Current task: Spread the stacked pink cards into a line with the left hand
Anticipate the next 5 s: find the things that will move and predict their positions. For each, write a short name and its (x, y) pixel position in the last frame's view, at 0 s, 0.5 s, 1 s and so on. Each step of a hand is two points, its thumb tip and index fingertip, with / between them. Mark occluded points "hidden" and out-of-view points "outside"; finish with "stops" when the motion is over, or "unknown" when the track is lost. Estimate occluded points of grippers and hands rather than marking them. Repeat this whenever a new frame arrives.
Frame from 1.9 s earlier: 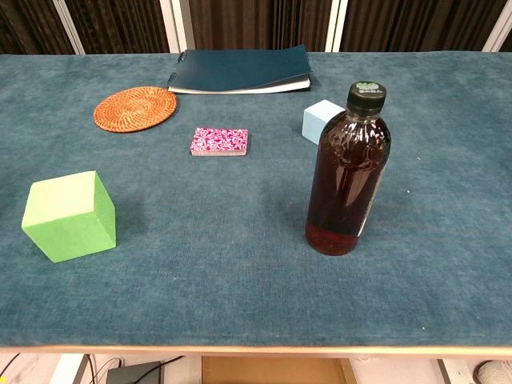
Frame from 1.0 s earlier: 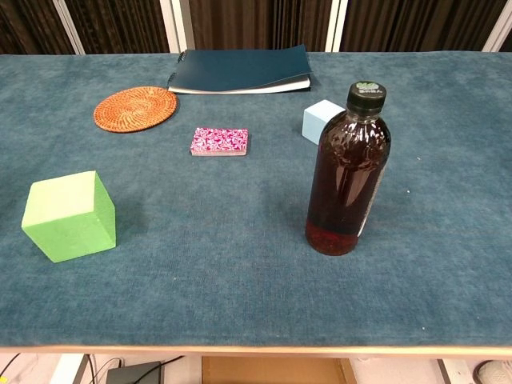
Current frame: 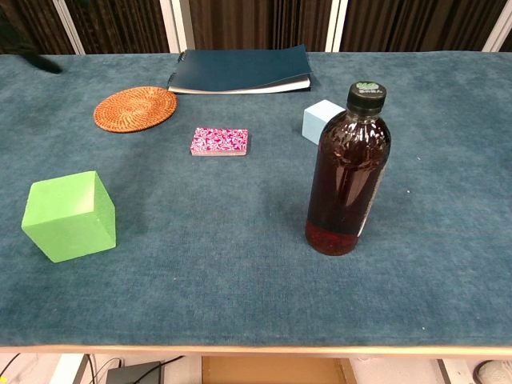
pink patterned card stack: (219, 140) (219, 140) (219, 140) (219, 140) (219, 140) (219, 140) (219, 140) (219, 140) (219, 138) (217, 136) (203, 135)
robot hand: (59, 70)/(70, 8) (181, 114)/(202, 74) (208, 134)/(222, 100) (213, 152)/(227, 121) (214, 155)/(227, 125) (216, 157)/(227, 128) (217, 158)/(228, 129) (218, 156)/(229, 129) (218, 154)/(229, 127) (214, 151)/(227, 124) (200, 151)/(214, 123)

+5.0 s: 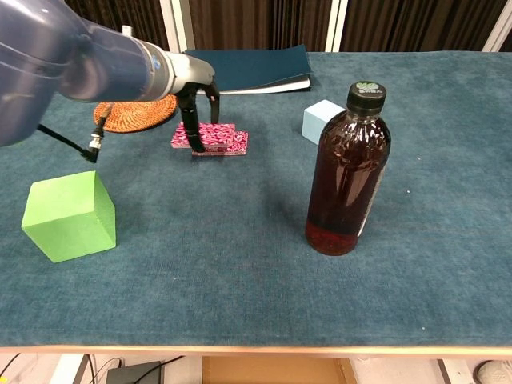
pink patterned card stack: (203, 135) (183, 147) (191, 164) (195, 179) (195, 187) stops
robot hand: (200, 151)/(214, 123) (179, 164)/(197, 135) (184, 181)/(204, 151) (188, 196)/(208, 164) (189, 204)/(206, 169) (189, 186)/(209, 152) (195, 149)/(208, 118) (213, 150)/(223, 121) (221, 157)/(229, 128) stops

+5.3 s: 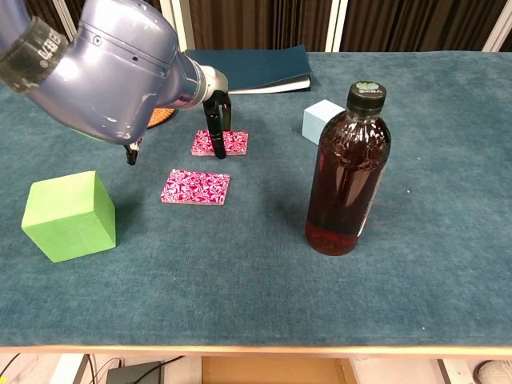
pink patterned card stack: (220, 142) (219, 142) (218, 142) (216, 139) (217, 139) (218, 130) (219, 119) (227, 109) (229, 113) stops
robot hand: (221, 158)/(226, 131) (219, 157)/(225, 131) (218, 157)/(224, 131) (216, 153)/(222, 128) (218, 153)/(223, 128) (219, 144)/(224, 119) (219, 134)/(226, 107) (227, 122)/(233, 97) (230, 125)/(236, 97) (234, 117)/(241, 85) (204, 76)/(218, 36)

